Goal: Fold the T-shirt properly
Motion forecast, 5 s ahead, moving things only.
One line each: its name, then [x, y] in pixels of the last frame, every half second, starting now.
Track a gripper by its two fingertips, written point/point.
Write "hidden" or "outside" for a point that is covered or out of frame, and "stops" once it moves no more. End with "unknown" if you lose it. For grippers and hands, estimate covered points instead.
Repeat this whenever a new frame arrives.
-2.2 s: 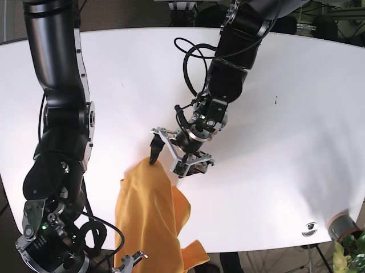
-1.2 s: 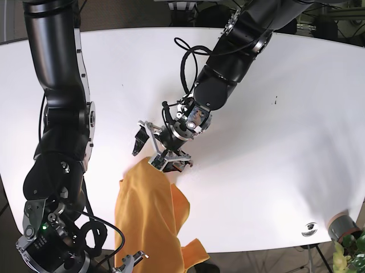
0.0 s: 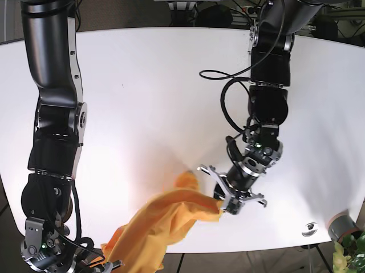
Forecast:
orange T-shirt: [158, 232] [200, 250] [196, 209] [192, 167] [196, 130] [208, 111] [220, 108] [226, 107] stops
robot's left gripper: [209, 209]/[209, 209] [284, 263]/[283, 263] [304, 250]/[303, 249] [287, 159]/[286, 158] [295, 93]/[294, 92] [304, 79]/[303, 79] [316, 104]/[315, 104] [328, 98]/[328, 98] [325, 98]/[324, 98] stops
robot's right gripper: outside outside [99, 266]/[97, 267] [101, 170]/[99, 171] [110, 106]/[108, 106] [116, 87]/[112, 87] [130, 103]/[104, 108] [182, 130]/[158, 142] [205, 134]/[185, 146] [217, 142]/[197, 152] [225, 132]/[214, 139]

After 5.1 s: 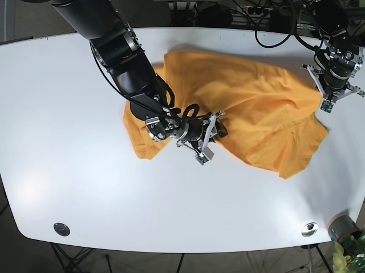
orange T-shirt: [227, 107] [224, 116] [212, 151] [187, 189] [160, 217] [158, 218] [165, 217] [164, 218] [163, 218] [160, 219] [167, 222]
robot's left gripper: [325, 100]/[324, 99] [331, 121]/[313, 114] [323, 129]/[303, 121] [338, 123]/[317, 117] [335, 134]/[314, 130] [278, 165]/[255, 155] [240, 173]/[218, 163] [219, 182]/[199, 176] [220, 184]/[201, 180] [203, 181]/[202, 181] [239, 204]/[238, 204]
robot's right gripper: [222, 133]/[216, 136] [210, 153]/[209, 154] [189, 201]/[188, 203] [158, 272]/outside outside outside outside outside outside outside outside

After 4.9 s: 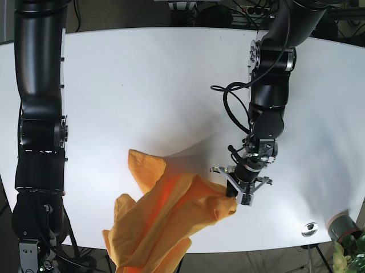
orange T-shirt: [163, 219] [192, 230] [209, 231] [200, 212] [195, 172] [203, 136] [214, 112] [217, 104] stops
robot's left gripper: [232, 195]/[230, 194] [306, 247]/[304, 247] [333, 257]/[331, 257] [314, 211]/[313, 211] [299, 148]/[298, 147] [302, 98]/[301, 98] [313, 74]/[311, 73] [319, 71]/[300, 67] [318, 79]/[300, 74] [348, 107]/[328, 104] [356, 111]/[337, 110]
robot's right gripper: outside outside outside [76, 259]/[74, 260] [73, 181]/[72, 181] [88, 109]/[87, 109] [104, 71]/[98, 72] [125, 63]/[101, 71] [122, 80]/[98, 89] [114, 116]/[90, 119] [111, 124]/[89, 124]

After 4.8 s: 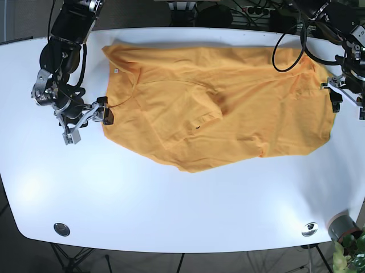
orange T-shirt: [217, 102] [217, 102] [217, 102] [217, 102] [217, 102] [217, 102] [217, 102] [214, 101] [210, 119] [215, 177] [226, 254]
robot's left gripper: [356, 112]/[336, 111] [360, 115]/[340, 116] [360, 125]/[342, 127] [355, 139]/[333, 146] [343, 135]/[322, 142] [328, 138]/[307, 143] [309, 135]/[294, 135] [302, 133]/[301, 133] [309, 154]/[307, 154] [323, 219]/[321, 218] outside
robot's right gripper: [110, 123]/[87, 125] [121, 123]/[100, 124] [125, 121]/[117, 121] [124, 119]/[123, 119] [124, 119]/[122, 120] [124, 119]/[123, 120] [124, 120]/[122, 120] [123, 121]/[122, 121] [108, 150]/[107, 150] [84, 222]/[82, 223] outside

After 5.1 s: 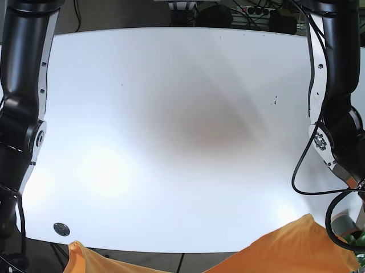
orange T-shirt: [228, 270] [228, 250] [225, 243] [219, 217] [214, 172] [208, 126] [209, 120] [210, 114] stops
robot's left gripper: outside outside outside [332, 248]/[330, 247] [316, 164]/[314, 163] [317, 116]/[315, 115] [316, 106]/[314, 105] stops
robot's right gripper: outside outside outside [65, 230]/[63, 230] [82, 154]/[81, 154] [92, 109]/[91, 109] [99, 89]/[98, 89] [115, 87]/[95, 92] [104, 121]/[85, 121] [120, 138]/[102, 140] [134, 148]/[115, 149]

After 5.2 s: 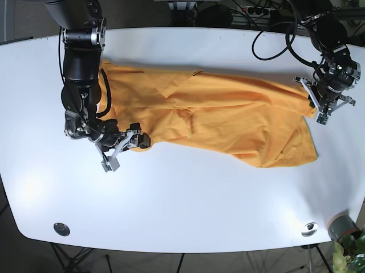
orange T-shirt: [210, 112] [210, 113] [202, 123] [190, 156] [195, 197] [211, 236] [199, 209] [187, 183] [184, 159] [186, 138] [187, 125]
robot's left gripper: [314, 108]/[313, 107] [315, 110]/[313, 109] [321, 142]/[319, 141] [313, 188]/[311, 187] [309, 260]/[307, 259] outside outside [305, 201]/[303, 200] [288, 129]/[287, 128] [288, 91]/[286, 90] [300, 90]/[287, 80]
robot's right gripper: [146, 144]/[128, 146] [150, 142]/[144, 143] [134, 162]/[133, 162] [98, 214]/[96, 215] outside outside outside [54, 212]/[52, 213] [63, 130]/[62, 130] [68, 91]/[66, 92] [72, 84]/[70, 84]

